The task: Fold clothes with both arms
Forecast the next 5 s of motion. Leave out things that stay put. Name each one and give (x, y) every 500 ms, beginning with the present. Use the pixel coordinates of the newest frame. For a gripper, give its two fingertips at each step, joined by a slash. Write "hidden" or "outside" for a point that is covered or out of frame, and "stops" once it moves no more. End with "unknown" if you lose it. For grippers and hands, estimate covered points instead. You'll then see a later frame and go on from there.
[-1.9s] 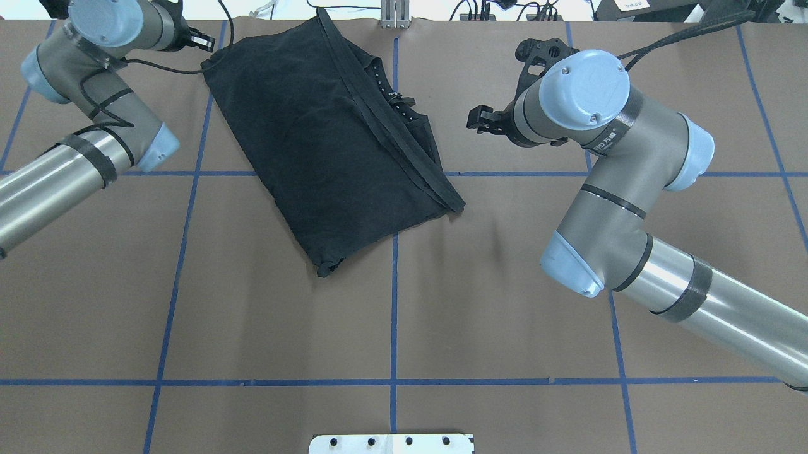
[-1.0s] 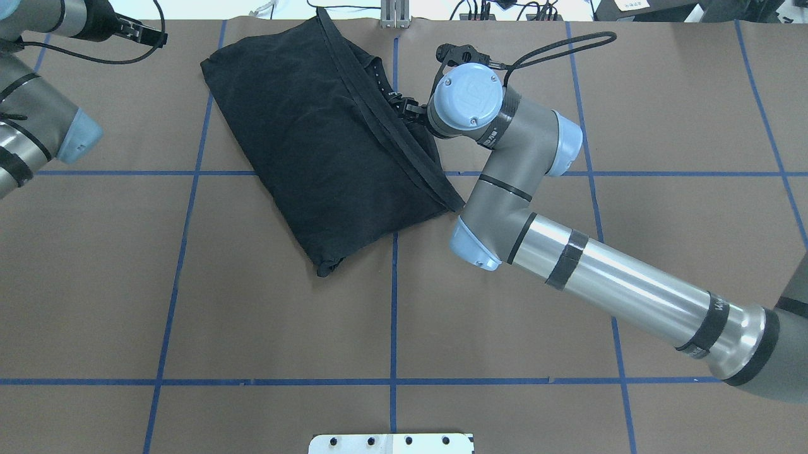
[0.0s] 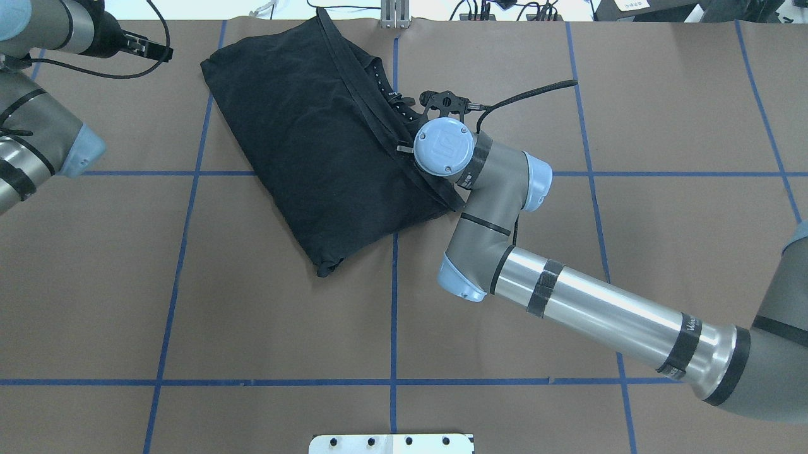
black garment: (328, 139) (328, 139) (328, 139) (328, 139) (342, 157) (373, 196) (397, 218) stops
robot's left gripper: (128, 37)/(170, 53) (128, 38)/(170, 54) (129, 39)/(170, 54) (127, 43)/(169, 57) (133, 49)/(174, 63) (135, 50)/(175, 63) (136, 49)/(177, 63) (139, 51)/(179, 65) (139, 52)/(180, 66) (145, 58)/(185, 72) (154, 66)/(193, 81)
robot's right gripper: (416, 155)/(444, 161) (416, 156)/(443, 161) (418, 156)/(434, 159) (423, 156)/(424, 157) (432, 176)/(434, 176) (456, 249)/(457, 249) (487, 270)/(489, 270) (458, 244)/(491, 245) (423, 221)/(469, 218) (440, 230)/(484, 221) (445, 233)/(490, 223)

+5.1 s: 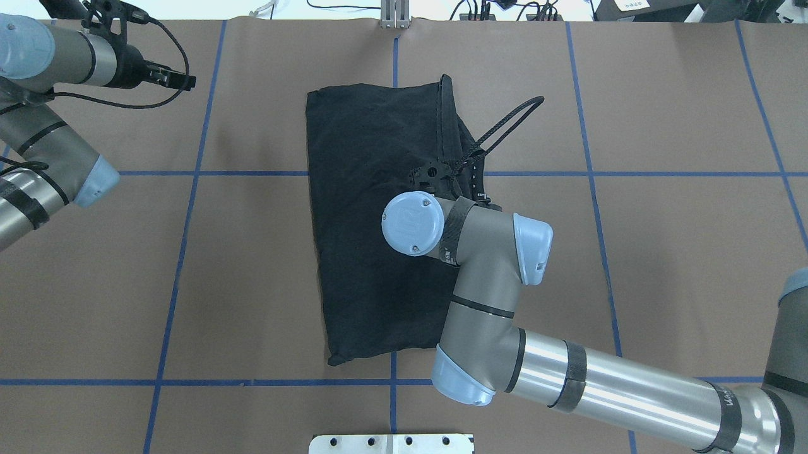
robot's right gripper: (445, 233)/(489, 223) (443, 239)/(487, 230) (448, 243)/(491, 233) (459, 242)/(502, 231) (490, 234)/(535, 222) (527, 237)/(573, 224) (509, 218)/(558, 205) (455, 172)/(503, 163) (442, 162)/(486, 156) (445, 168)/(488, 162) (442, 175)/(485, 171)

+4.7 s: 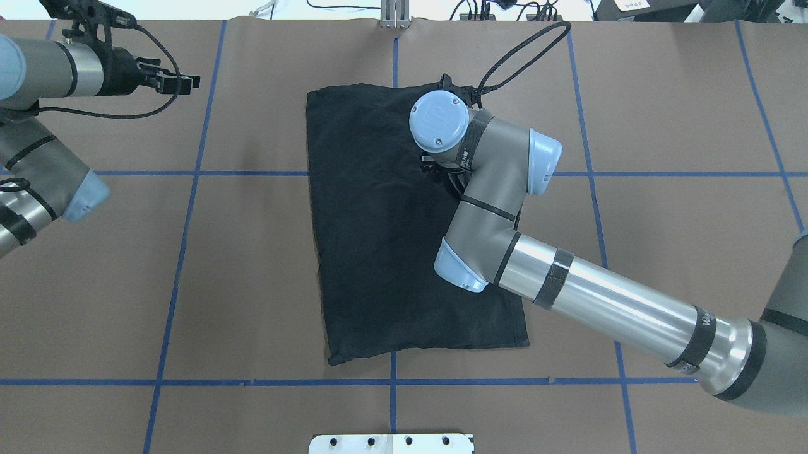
robot's left gripper: (161, 65)/(198, 81) (157, 69)/(193, 86) (156, 70)/(193, 87) (158, 75)/(194, 91) (172, 80)/(209, 92) (233, 156)/(276, 158) (287, 281)/(332, 279) (287, 331)/(333, 329) (306, 363)/(346, 362) (324, 362)/(348, 361) (329, 359)/(344, 359)
robot's right gripper: (444, 169)/(487, 165) (445, 180)/(488, 175) (479, 176)/(521, 168) (524, 162)/(569, 150) (523, 152)/(572, 143) (568, 182)/(617, 174) (604, 211)/(649, 204) stops

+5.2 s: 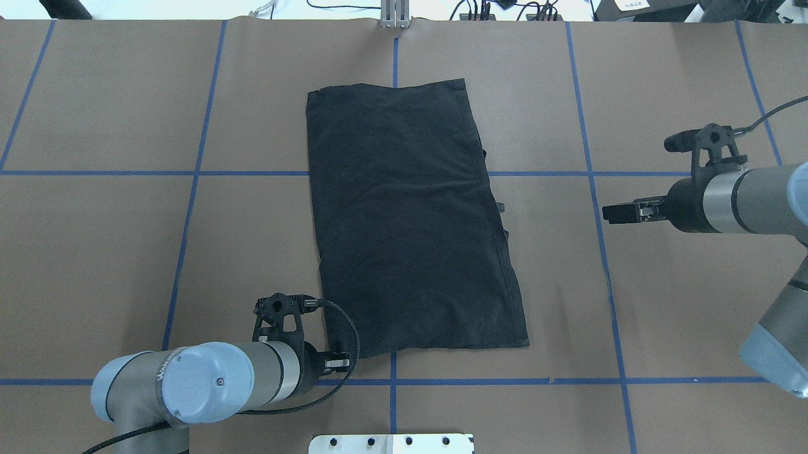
robot's left gripper: (330, 360)/(345, 359) (340, 358)/(342, 358) (318, 357)/(320, 357) (305, 358)/(306, 358) (307, 363)/(308, 363) stops
robot's right gripper: (605, 212)/(650, 204) (604, 211)/(649, 203) (583, 207)/(628, 206) (505, 233)/(546, 248) (451, 253)/(488, 278) (441, 267)/(475, 292) (443, 279)/(476, 302) (449, 285)/(482, 307) (451, 288)/(476, 305) (456, 288)/(471, 299) (463, 293)/(463, 293)

